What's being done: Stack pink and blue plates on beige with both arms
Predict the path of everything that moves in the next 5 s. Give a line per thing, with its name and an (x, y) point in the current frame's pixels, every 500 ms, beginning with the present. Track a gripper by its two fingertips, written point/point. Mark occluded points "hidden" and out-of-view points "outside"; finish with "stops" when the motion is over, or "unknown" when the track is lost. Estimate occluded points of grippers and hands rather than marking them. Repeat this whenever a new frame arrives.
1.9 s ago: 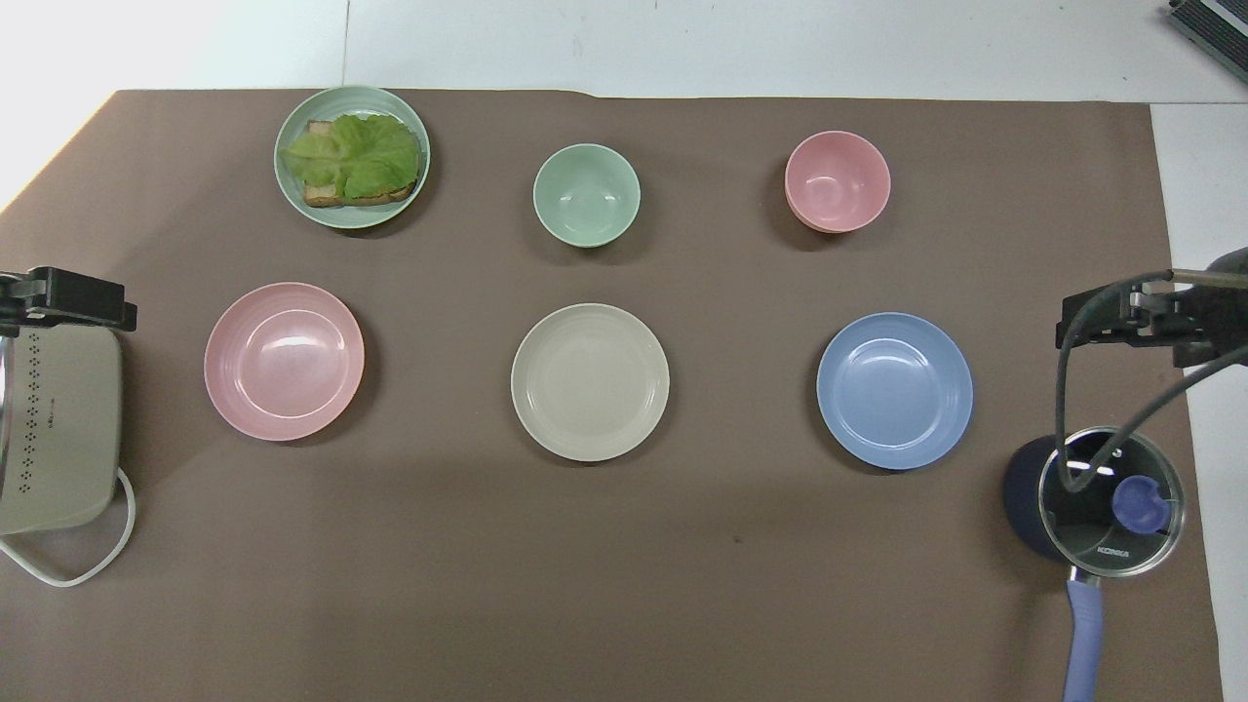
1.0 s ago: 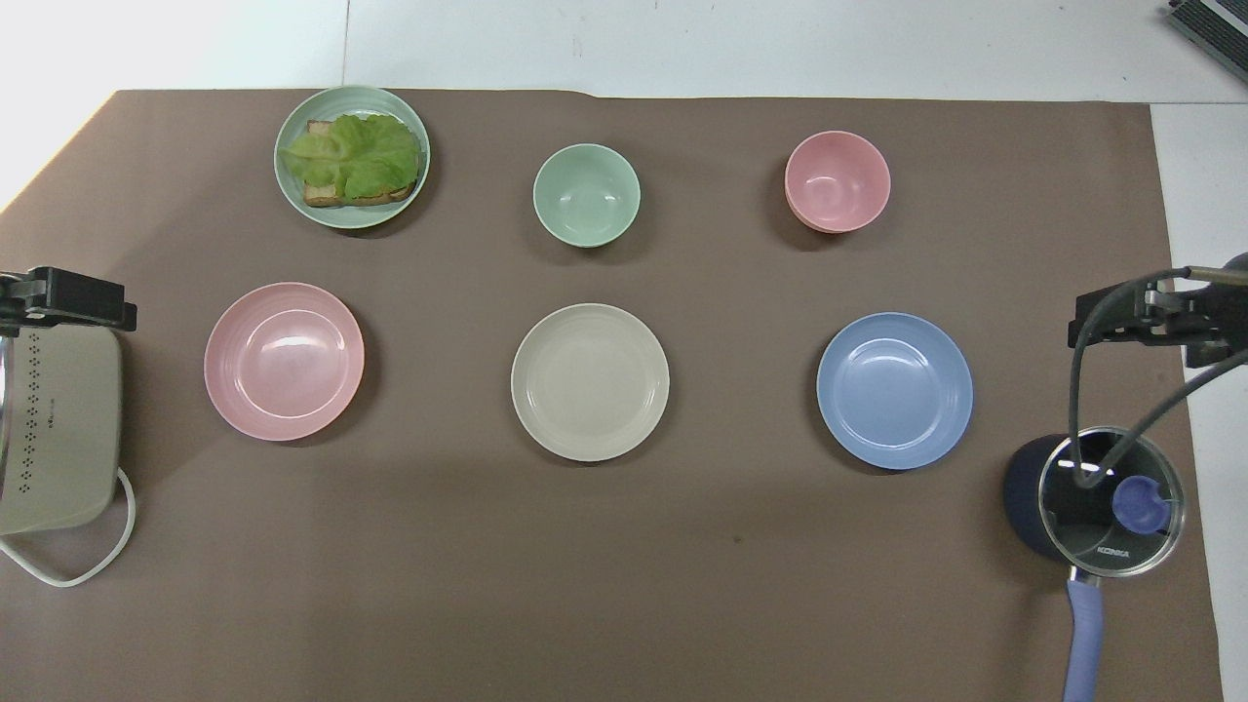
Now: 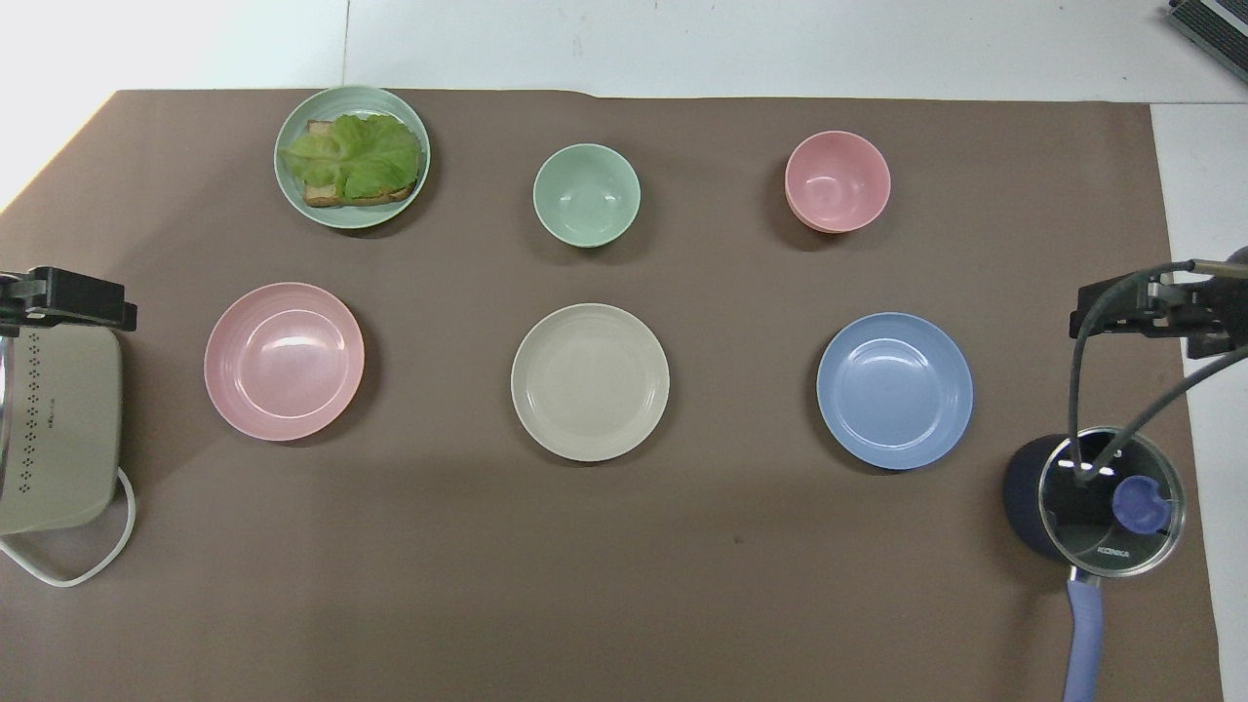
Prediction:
pink plate: (285, 361) (285, 361) (285, 361) (285, 361) (284, 361) (282, 362) (278, 370) (362, 377) (501, 385) (582, 383) (586, 380)
robot's left gripper: (123, 316)/(11, 323) (121, 316)/(10, 323) (128, 344)/(29, 359) (210, 365)/(136, 381) (234, 380)/(175, 395) (212, 384)/(203, 386) (194, 387)/(189, 388) (344, 403)/(340, 405) (477, 417)/(473, 419) (520, 400)/(515, 402) (529, 371)/(473, 393)
robot's right gripper: (1178, 345)/(1067, 328) (1180, 346)/(1070, 329) (1186, 347)/(1075, 329) (1192, 347)/(1081, 328) (1194, 344)/(1084, 324) (1202, 344)/(1091, 324) stops

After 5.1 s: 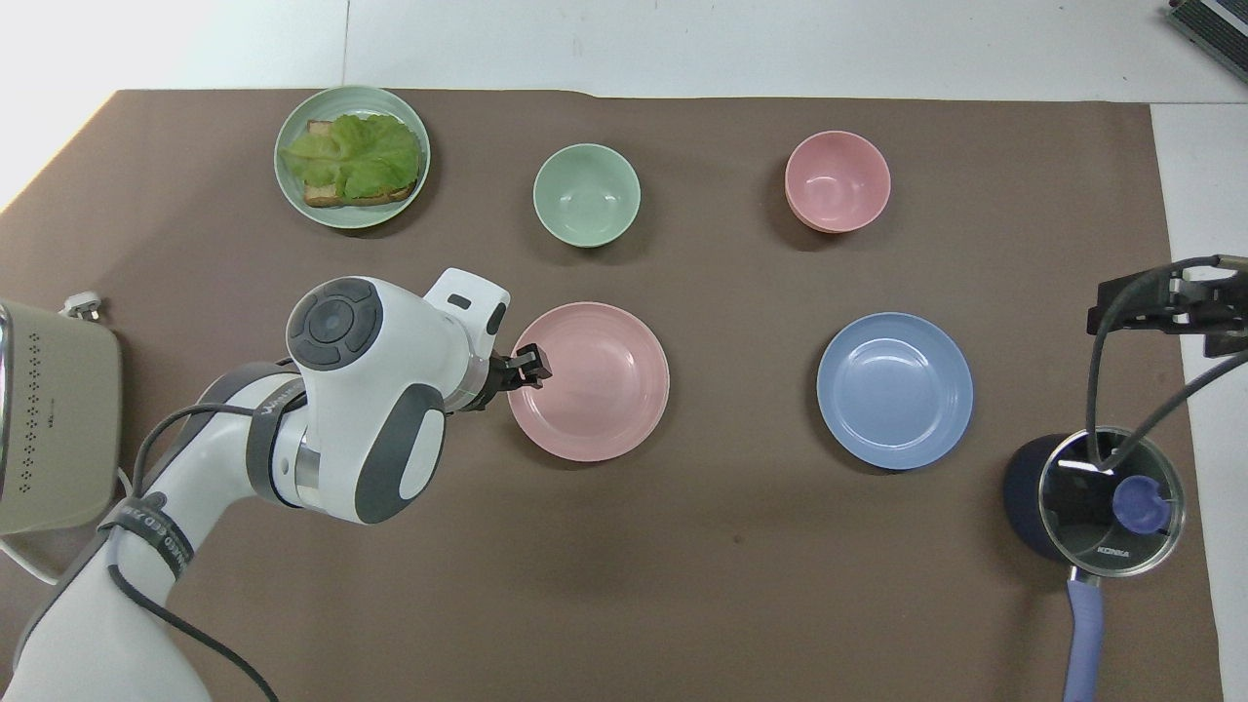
blue plate: (895, 390) (895, 390) (895, 390) (895, 390) (895, 390) (895, 390) (895, 390) (893, 389) (888, 373) (716, 346) (608, 368)
robot's left gripper: (497, 352)/(429, 376) (326, 314)/(246, 318) (151, 306)/(54, 301) (138, 324)/(31, 314) (121, 324)/(15, 316) stops
robot's right gripper: (1207, 344)/(1097, 322) (1207, 344)/(1097, 322) (1212, 325)/(1106, 301) (1104, 327)/(1017, 316) (1034, 379)/(960, 374) (999, 390)/(940, 386) (974, 396)/(948, 394) (968, 392)/(963, 392) (960, 355)/(957, 355) (786, 345)/(783, 345) (701, 378)/(697, 378)

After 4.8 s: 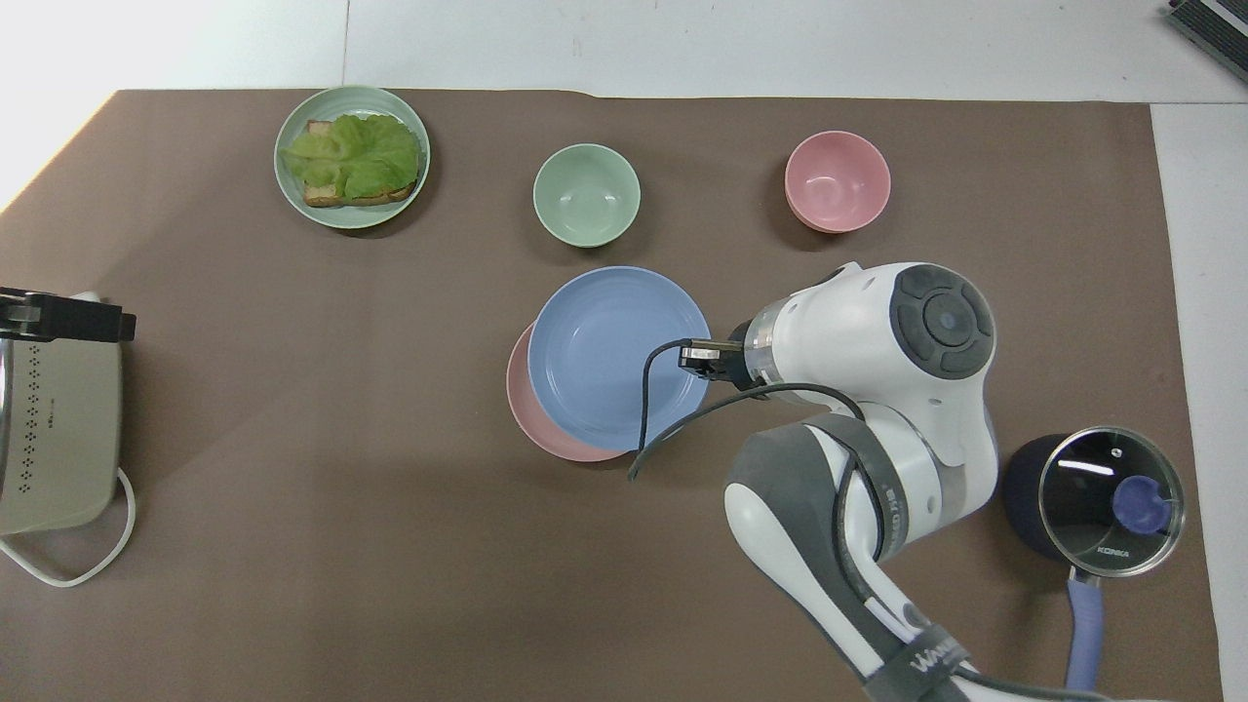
blue plate: (618, 359) (597, 380) (582, 396) (585, 392) (584, 381) stops
robot's right gripper: (711, 370)/(708, 369) (682, 388)/(678, 387) (665, 403)/(662, 403) (667, 398)/(664, 397) (666, 388)/(662, 388) (695, 382)/(650, 378) (833, 335)/(757, 322) (1021, 334)/(929, 315) (1128, 341)/(1021, 325) stops

